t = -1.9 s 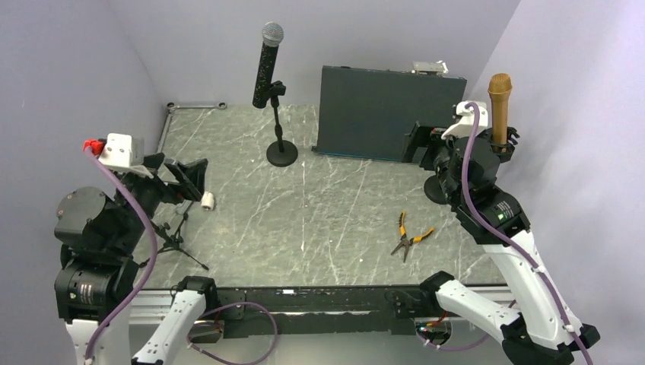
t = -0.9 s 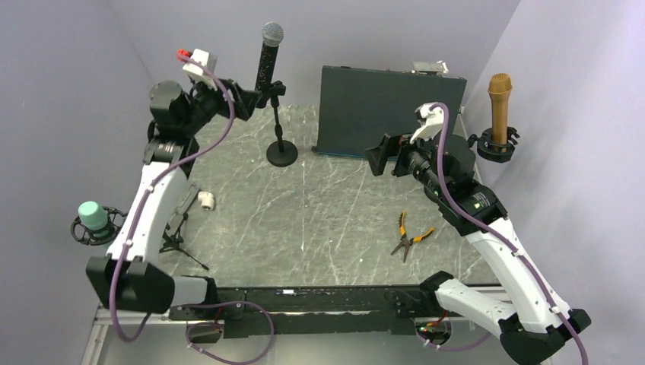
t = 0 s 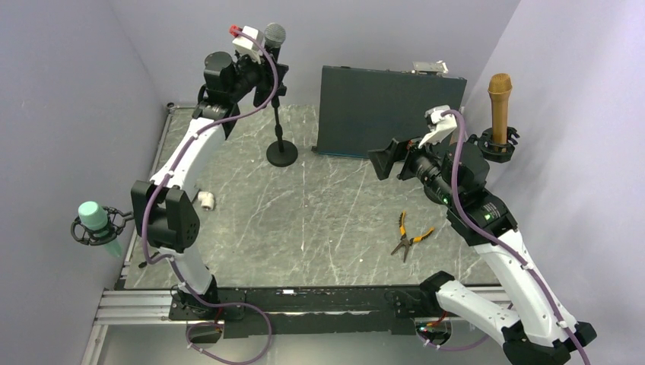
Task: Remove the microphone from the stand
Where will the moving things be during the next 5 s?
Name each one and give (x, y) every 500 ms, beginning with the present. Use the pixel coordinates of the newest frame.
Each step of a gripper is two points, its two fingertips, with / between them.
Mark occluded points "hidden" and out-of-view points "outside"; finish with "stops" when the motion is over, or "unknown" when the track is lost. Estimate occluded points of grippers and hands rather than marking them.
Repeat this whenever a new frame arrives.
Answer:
black microphone with silver head: (268, 66) (264, 70) (265, 96) (268, 139) (263, 164) stops
black round-base stand with clip: (280, 129) (281, 132) (282, 166) (284, 201) (285, 222) stops
robot's left gripper: (272, 60)/(288, 67) (270, 66)/(281, 71) (274, 93)/(284, 100) (281, 137)/(288, 149) (280, 162)/(286, 175) stops
robot's right gripper: (370, 151)/(400, 144) (366, 153)/(395, 146) (353, 157)/(380, 149) (326, 181)/(343, 162) (293, 207)/(299, 180) (284, 203)/(287, 175) (277, 202)/(277, 179) (277, 197)/(276, 185) (277, 198)/(276, 185) (279, 208)/(279, 180) (277, 196)/(276, 188)

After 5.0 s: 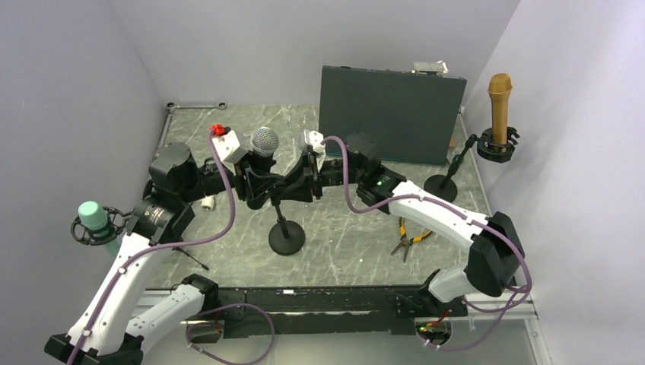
black microphone with silver head: (261, 166) (247, 166) (213, 185) (222, 196) (246, 208) (270, 225) (280, 234) (286, 236) (282, 237) (276, 237) (268, 237)
black round-base stand with clip: (285, 222) (284, 223) (284, 216) (304, 180) (319, 159) stops
robot's left gripper: (277, 163)/(283, 176) (270, 163)/(277, 176) (226, 174)/(238, 186) (232, 189)/(244, 195) (253, 207)/(263, 208) (272, 225)/(283, 225) (276, 236)/(290, 236) (275, 236)/(297, 235) (266, 229)/(295, 231) (245, 199)/(277, 201) (168, 182)/(210, 180)
robot's right gripper: (277, 196)/(276, 188) (277, 195)/(277, 187) (282, 189)/(284, 181) (300, 154)/(305, 147) (323, 128)/(330, 123) (318, 135)/(338, 118) (330, 133)/(355, 115) (342, 144)/(368, 125) (346, 148)/(373, 131) stops

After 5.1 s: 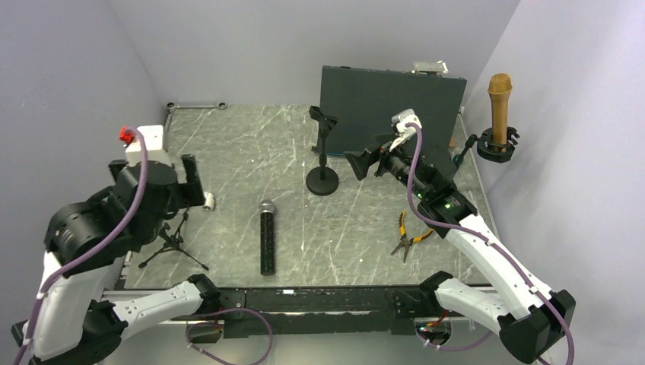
black microphone with silver head: (267, 237) (261, 238) (254, 239) stops
mint green microphone: hidden hidden (100, 226) (94, 223) (100, 226) (100, 226) hidden hidden (100, 226) (99, 224) (89, 212)
robot's left gripper: (155, 183)/(198, 179) (85, 202)/(135, 186) (78, 213)/(124, 195) (92, 204)/(133, 189) (72, 209)/(111, 184) (69, 227)/(100, 199) (76, 231)/(98, 206) (80, 231)/(95, 212) (82, 230)/(94, 212) (81, 228)/(93, 211) (67, 219)/(80, 202)
robot's right gripper: (346, 152)/(372, 136) (345, 153)/(371, 138) (343, 157)/(368, 141) (342, 160)/(366, 143) (338, 162)/(361, 145) stops

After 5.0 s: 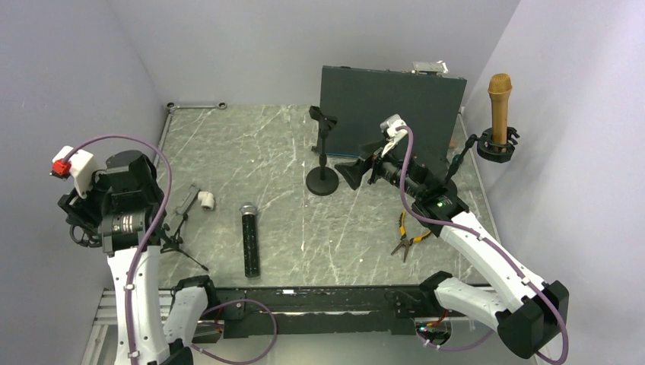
mint green microphone: (90, 213) (73, 202) (55, 197) (56, 175) (179, 148) (274, 210) (272, 238) stops
robot's left gripper: (68, 219)/(81, 202) (49, 207)/(64, 189) (29, 200)/(46, 180) outside/(14, 164) (177, 115)/(196, 119) (272, 184)/(281, 186) (268, 216)/(281, 215) (265, 221)/(279, 220) (261, 218)/(285, 217) (252, 197)/(281, 195) (197, 184)/(233, 180)

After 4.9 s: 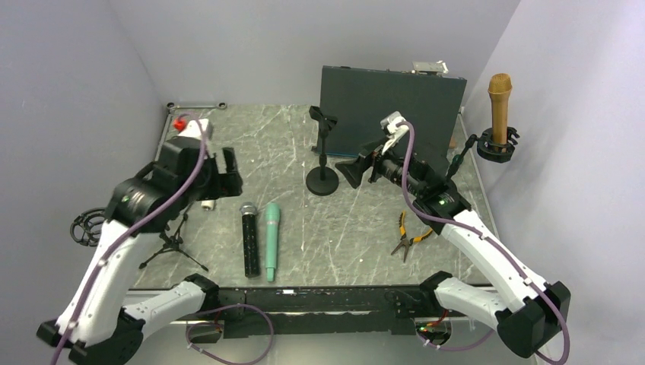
black tripod stand with shock mount: (139, 233) (139, 233) (139, 233) (139, 233) (139, 233) (135, 235) (130, 236) (126, 217) (181, 189) (213, 174) (220, 173)
robot's left gripper: (207, 184)/(241, 181) (142, 200)/(182, 192) (140, 224)/(178, 206) (132, 240)/(161, 209) (123, 240)/(142, 206) (127, 242)/(134, 217) (125, 233)/(128, 220) (114, 212)/(121, 198) (163, 177)/(172, 167) (212, 167)/(223, 159) (218, 165)/(229, 159)
robot's right gripper: (336, 163)/(359, 146) (279, 182)/(301, 173) (229, 197)/(249, 198) (232, 198)/(250, 199) (234, 197)/(252, 198) (238, 197)/(255, 197) (239, 197)/(257, 197) (241, 198)/(260, 195) (244, 200)/(266, 197) (241, 194)/(261, 192) (243, 193)/(256, 192)

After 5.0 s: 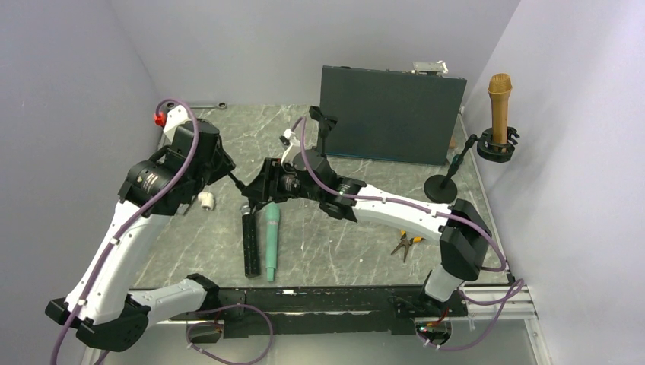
black tripod stand with shock mount: (221, 173) (223, 174) (223, 175) (221, 177) (218, 178) (197, 183) (150, 209) (131, 230) (136, 229) stops
robot's left gripper: (218, 166)/(230, 159) (219, 167)/(230, 161) (215, 170)/(227, 164) (211, 176)/(222, 168) (207, 173)/(218, 165) (190, 175)/(201, 167) (138, 194)/(153, 187) (126, 224)/(138, 215) (129, 218)/(138, 207) (120, 233)/(138, 206) (114, 226)/(136, 190)
robot's right gripper: (243, 192)/(255, 191) (240, 191)/(247, 190) (241, 193)/(242, 193) (239, 188)/(242, 185) (246, 193)/(267, 177) (252, 194)/(270, 188) (260, 188)/(279, 182) (265, 188)/(285, 181) (270, 186)/(290, 180) stops

